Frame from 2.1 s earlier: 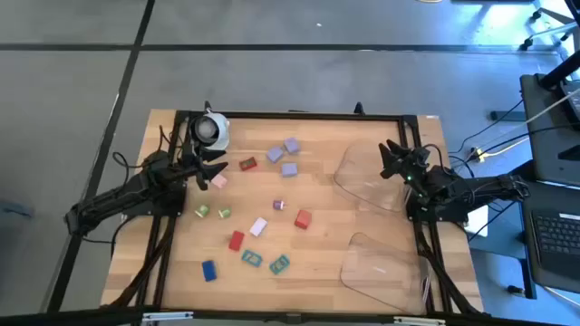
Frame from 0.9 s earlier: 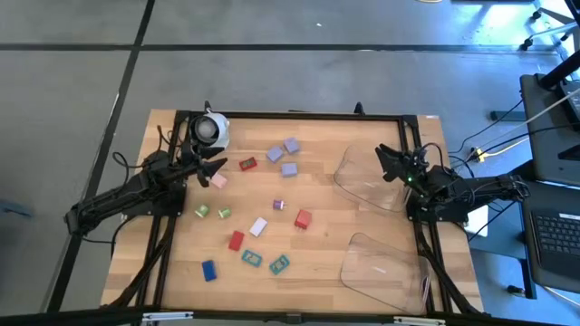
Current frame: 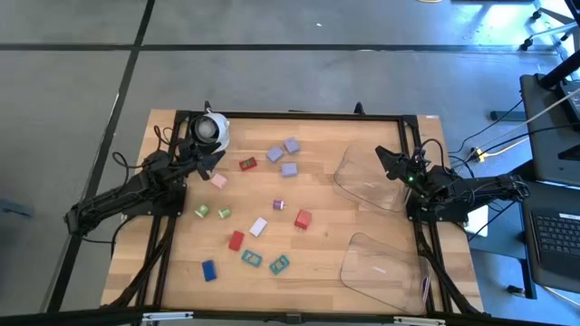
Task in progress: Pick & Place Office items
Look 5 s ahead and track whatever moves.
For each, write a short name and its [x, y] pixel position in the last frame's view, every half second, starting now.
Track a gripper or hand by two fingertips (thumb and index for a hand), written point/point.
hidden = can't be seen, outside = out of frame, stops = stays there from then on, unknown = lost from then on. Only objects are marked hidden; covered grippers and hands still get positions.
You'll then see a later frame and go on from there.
small purple and white spool: [278, 205] [278, 205] [278, 205] [278, 205] [278, 205] [278, 205] [278, 205] [278, 205] [288, 190] [299, 175] [309, 160]
robot's left gripper: [222, 144]/[226, 152] [221, 143]/[225, 149] [218, 138]/[219, 144] [233, 142]/[236, 148] [259, 138]/[265, 149] [282, 162]/[287, 174] [284, 203]/[283, 217] [280, 202]/[279, 217] [280, 203]/[280, 211] [293, 183]/[294, 191] [314, 156]/[317, 164]
robot's right gripper: [376, 149]/[378, 147] [375, 149]/[378, 147] [374, 152]/[375, 149] [383, 143]/[385, 138] [371, 146]/[375, 139] [363, 153]/[367, 144] [360, 158]/[365, 149] [359, 162]/[364, 152] [359, 162]/[364, 152] [359, 161]/[363, 154] [345, 163]/[349, 158]

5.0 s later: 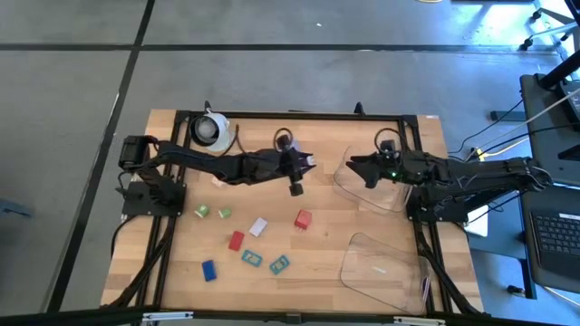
small purple and white spool: [309, 160] [319, 160] [321, 160] hidden hidden hidden hidden [359, 139] [372, 153] [372, 168] hidden
robot's left gripper: [314, 156]/[317, 164] [323, 155]/[326, 163] [323, 155]/[325, 164] [326, 158]/[327, 167] [326, 155]/[328, 163] [327, 152]/[329, 165] [322, 148]/[328, 162] [321, 147]/[328, 160] [317, 142]/[325, 154] [316, 155]/[323, 164] [314, 170]/[319, 179]
robot's right gripper: [345, 163]/[349, 158] [327, 164]/[336, 157] [315, 166]/[325, 160] [314, 161]/[323, 156] [316, 158]/[320, 156] [316, 158]/[321, 156] [334, 146]/[339, 144] [361, 136]/[366, 134] [375, 154]/[381, 152] [364, 175]/[370, 175] [362, 183]/[369, 181]

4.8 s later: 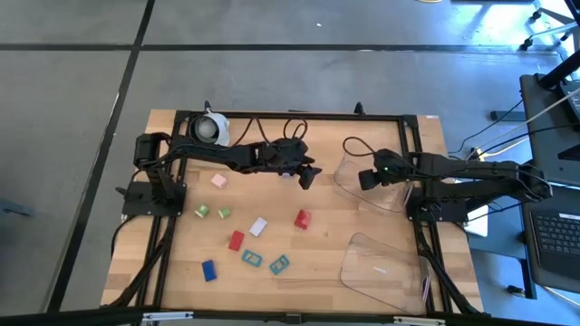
red rectangular block: [237, 240] [237, 240] [237, 240] [237, 240] [237, 240] hidden hidden hidden hidden [295, 171] [297, 154]
robot's left gripper: [315, 163]/[321, 171] [306, 178]/[312, 185] [293, 195]/[299, 203] [273, 223]/[279, 231] [239, 235]/[249, 244] [230, 235]/[243, 240] [228, 239]/[241, 243] [232, 240]/[241, 243] [247, 224]/[255, 226] [284, 182]/[291, 187] [297, 149]/[303, 157]
robot's right gripper: [362, 180]/[368, 178] [360, 184]/[367, 182] [359, 184]/[366, 181] [353, 184]/[364, 178] [345, 174]/[353, 166] [344, 170]/[353, 161] [345, 171]/[353, 161] [344, 170]/[353, 161] [339, 168]/[347, 159] [326, 167]/[330, 159] [322, 156]/[324, 152]

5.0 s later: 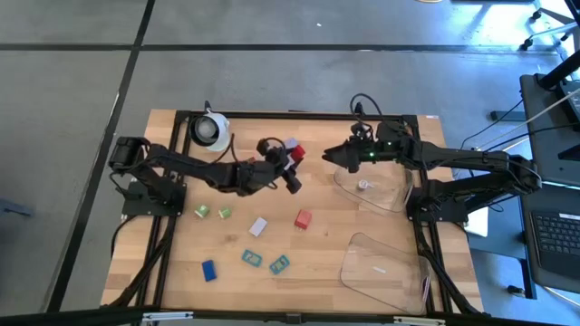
red rectangular block: [297, 154] [303, 156] [304, 159] [304, 160] [306, 161] [316, 174] [331, 193] [346, 213] [363, 238] [381, 265] hidden
passer-by's hand: outside outside outside outside outside outside outside [59, 246]/[53, 259] [67, 190]/[62, 203] [81, 96]/[77, 109] outside
robot's left gripper: [297, 149]/[303, 157] [304, 151]/[309, 159] [306, 155]/[310, 164] [306, 156]/[310, 165] [306, 157]/[310, 167] [304, 155]/[311, 168] [303, 156]/[310, 168] [300, 159]/[307, 171] [304, 174]/[310, 184] [309, 185]/[316, 192] [310, 197]/[316, 204]
robot's right gripper: [322, 156]/[324, 152] [310, 152]/[318, 147] [302, 161]/[310, 156] [304, 162]/[309, 159] [306, 162]/[308, 161] [318, 164]/[320, 162] [340, 169]/[341, 167] [351, 203]/[351, 201] [374, 263]/[373, 260] [387, 279]/[387, 274] [380, 271]/[381, 267]

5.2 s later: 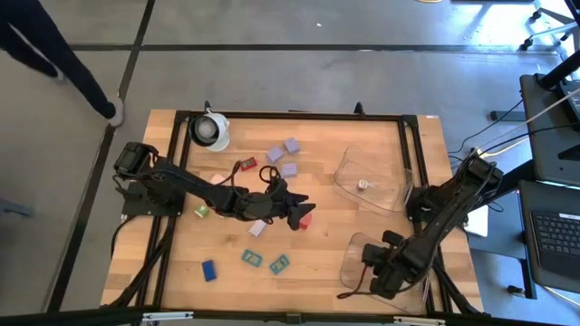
pale lavender rectangular block: [258, 226] [258, 226] [258, 226] hidden hidden hidden hidden hidden [265, 223] [278, 217] [296, 201]
robot's left gripper: [309, 198]/[316, 206] [309, 203]/[315, 211] [309, 207]/[315, 216] [309, 217]/[313, 228] [276, 223]/[284, 234] [255, 218]/[265, 228] [252, 222]/[262, 231] [250, 223]/[260, 233] [251, 225]/[258, 230] [270, 219]/[276, 225] [292, 198]/[298, 206]
robot's right gripper: [376, 268]/[377, 263] [371, 266]/[373, 257] [369, 263]/[373, 248] [367, 234]/[371, 220] [367, 231]/[371, 217] [364, 223]/[368, 209] [361, 219]/[366, 205] [361, 219]/[365, 205] [361, 219]/[365, 205] [360, 217]/[365, 203] [358, 210]/[364, 196]

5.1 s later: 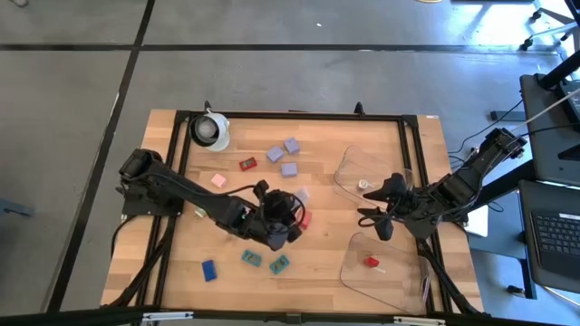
pale lavender rectangular block: [300, 197] [314, 189] [323, 202] [332, 215] [344, 225] [344, 218] [341, 217] [340, 219] [343, 225] [362, 250] [378, 271]
robot's left gripper: [295, 195]/[301, 203] [311, 185]/[318, 195] [316, 186]/[323, 197] [328, 206]/[333, 217] [346, 228]/[350, 238] [339, 212]/[344, 222] [339, 212]/[344, 223] [337, 212]/[341, 222] [338, 214]/[344, 229] [332, 215]/[340, 232] [330, 214]/[338, 231]
robot's right gripper: [358, 210]/[364, 196] [357, 210]/[363, 197] [356, 211]/[362, 199] [359, 219]/[364, 206] [366, 215]/[369, 205] [353, 219]/[359, 213] [337, 217]/[345, 211] [337, 213]/[339, 211] [338, 214]/[340, 212] [348, 235]/[349, 233] [377, 269]/[378, 266]

